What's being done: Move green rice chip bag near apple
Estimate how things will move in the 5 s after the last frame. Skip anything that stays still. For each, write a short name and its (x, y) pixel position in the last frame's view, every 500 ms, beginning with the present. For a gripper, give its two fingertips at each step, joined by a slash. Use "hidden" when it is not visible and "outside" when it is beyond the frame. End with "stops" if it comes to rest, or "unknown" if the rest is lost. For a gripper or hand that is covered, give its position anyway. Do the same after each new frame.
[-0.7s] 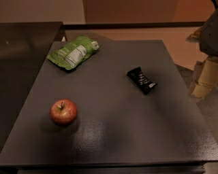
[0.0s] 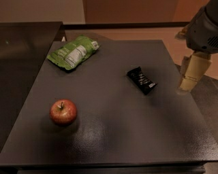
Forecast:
robot gripper: (182, 92)/(177, 36) (162, 84)/(159, 34) (145, 77)/(145, 34) (130, 72)/(133, 34) (115, 66)/(122, 34) (103, 64)/(112, 34) (95, 62)/(105, 34) (89, 61)/(99, 34) (86, 60)/(96, 34) (83, 59)/(93, 34) (82, 59)/(91, 36)

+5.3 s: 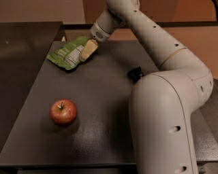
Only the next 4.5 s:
green rice chip bag: (74, 53) (74, 54) (74, 55) (75, 57) (72, 64) (68, 71) (64, 74) (60, 79) (57, 84) (55, 86)
robot gripper: (82, 60)/(90, 37) (85, 57)/(90, 42) (88, 55)/(90, 47) (91, 54)/(92, 51) (89, 60)/(90, 57) (84, 66)/(85, 63) (79, 69)/(80, 66) (75, 74)/(76, 71) (73, 79)/(74, 75) (71, 81)/(72, 77)

